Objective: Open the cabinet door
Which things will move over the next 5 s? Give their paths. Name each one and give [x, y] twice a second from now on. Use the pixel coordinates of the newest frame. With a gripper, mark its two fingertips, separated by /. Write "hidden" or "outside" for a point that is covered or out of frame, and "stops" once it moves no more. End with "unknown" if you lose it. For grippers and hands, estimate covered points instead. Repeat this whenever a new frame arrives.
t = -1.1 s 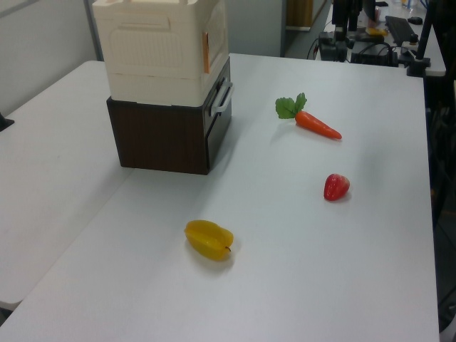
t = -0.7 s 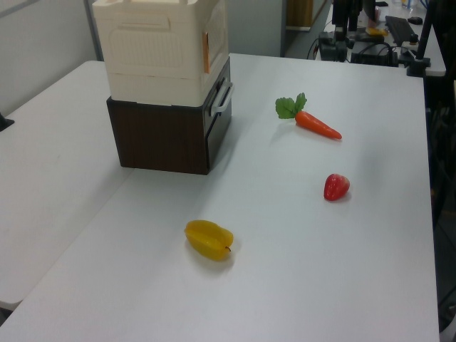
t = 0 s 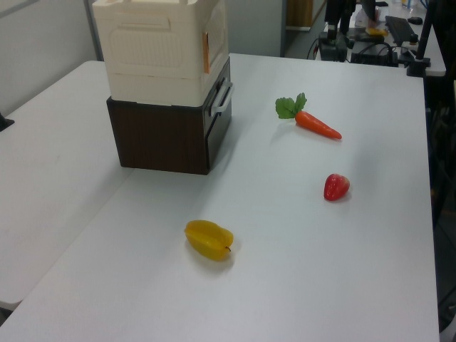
cream cabinet door with orange handle: [214, 38] [214, 38] [214, 38] [214, 38] [214, 38] [214, 38] [215, 39] [223, 39] [239, 38] [246, 37] [249, 36]
gripper: [345, 31]/[333, 39] [327, 31]/[315, 36] [278, 39]/[267, 44] [245, 45]/[233, 50] [218, 52]/[206, 58] [209, 53]/[203, 55] [208, 53]/[206, 55] [230, 54]/[228, 55] [275, 53]/[273, 56] [330, 34]/[324, 41] [347, 25]/[337, 35]

